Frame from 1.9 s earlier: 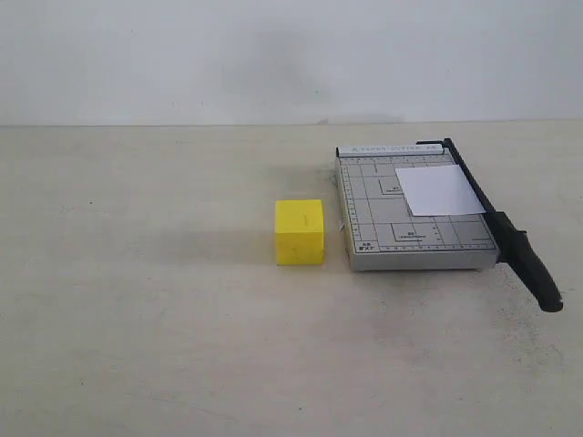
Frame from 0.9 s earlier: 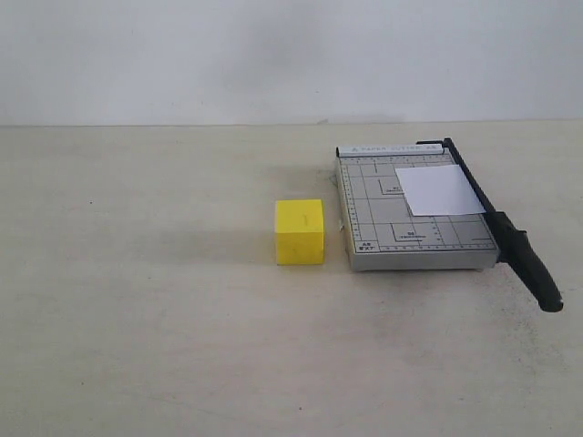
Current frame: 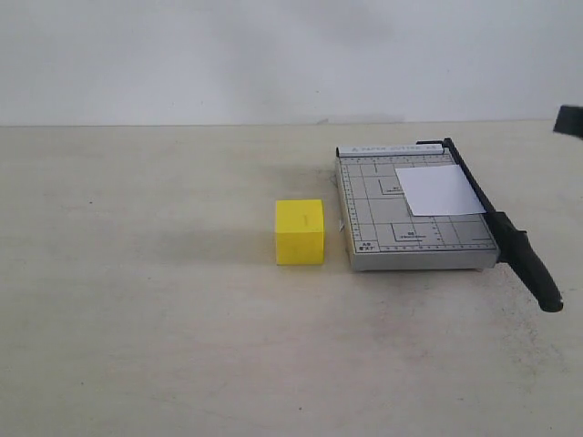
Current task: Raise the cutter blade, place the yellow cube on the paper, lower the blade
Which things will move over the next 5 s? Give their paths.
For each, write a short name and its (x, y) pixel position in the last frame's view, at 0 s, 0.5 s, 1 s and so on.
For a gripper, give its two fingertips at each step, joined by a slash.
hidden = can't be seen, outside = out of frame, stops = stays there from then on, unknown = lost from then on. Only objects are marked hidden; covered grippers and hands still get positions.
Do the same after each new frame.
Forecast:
black cutter blade arm: (508, 235) (508, 235) (508, 235) (515, 205) (521, 174) (526, 150) stops
robot's left gripper: outside outside outside outside outside outside outside outside outside outside (228, 146)/(232, 146)
robot's right gripper: outside (546, 236)/outside (552, 262)/(575, 261) (579, 185)/outside outside outside outside outside outside stops

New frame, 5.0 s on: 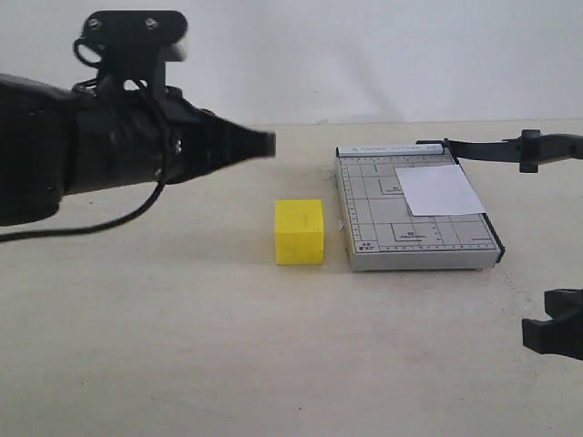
white paper sheet: (440, 190) (440, 190) (440, 190) (440, 190) (442, 188) (444, 189) (445, 189) (449, 191) (454, 192) (457, 192) (459, 193)
robot's left gripper: (228, 146)/(232, 146) (343, 164)/(347, 166) (428, 173)/(431, 175) (448, 203)/(451, 205) (454, 207)/(457, 208) (457, 213)/(460, 215) (479, 220)/(481, 223) (439, 180)/(442, 181) (419, 190)/(422, 190) (427, 190)/(430, 191) (436, 187)/(439, 188)

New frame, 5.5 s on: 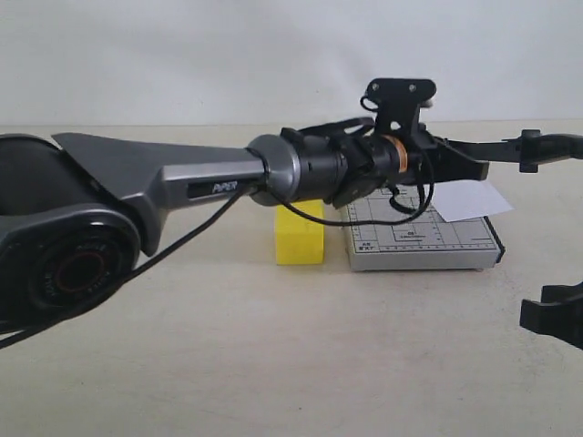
yellow cube: (299, 232) (299, 232) (299, 232) (299, 232) (299, 232) (300, 231) (305, 205) (420, 157) (479, 106) (484, 128) (443, 179)
robot's left gripper: (446, 154)/(449, 155) (412, 163)/(416, 164) (217, 160)/(221, 160) (202, 179)/(231, 182) (260, 196)/(338, 201) (270, 209)/(343, 215) (269, 169)/(317, 181) (408, 167)/(453, 201) (469, 89)/(532, 98) (484, 101)/(530, 134) (447, 156)/(484, 185)

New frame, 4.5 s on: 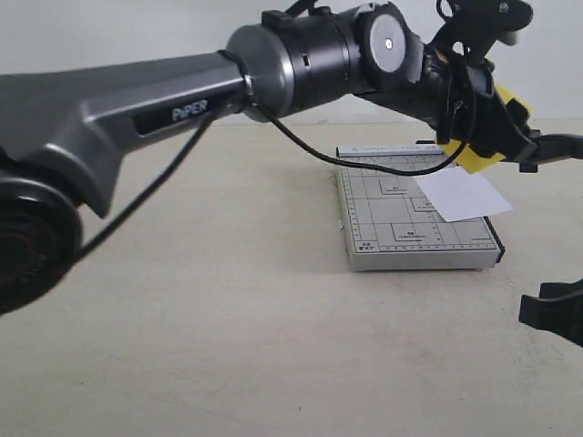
yellow cube: (484, 128) (443, 179) (442, 181) (441, 184) (440, 185) (439, 184) stops
robot's left gripper: (484, 101)/(530, 134) (447, 156)/(484, 185) (442, 159)/(479, 187) (441, 163)/(477, 191) (435, 153)/(487, 193) (442, 132)/(496, 173) (449, 160)/(453, 162) (475, 83)/(479, 84) (456, 73)/(460, 74) (160, 91)/(164, 93) outside

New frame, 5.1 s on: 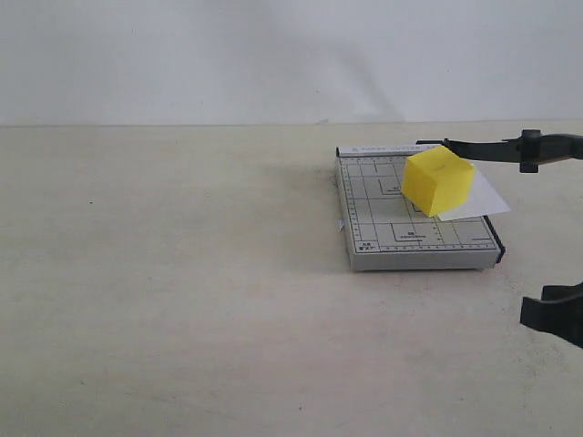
black cutter blade arm: (526, 150) (526, 150) (526, 150) (526, 150) (526, 150) (525, 160) (518, 197) (510, 230) stops
robot's right gripper: outside (566, 142)/(566, 142) outside outside (557, 125)/outside (581, 129)/outside (554, 233)/(575, 233) (542, 265)/(561, 265) (526, 308)/(575, 309) (581, 337)/outside outside

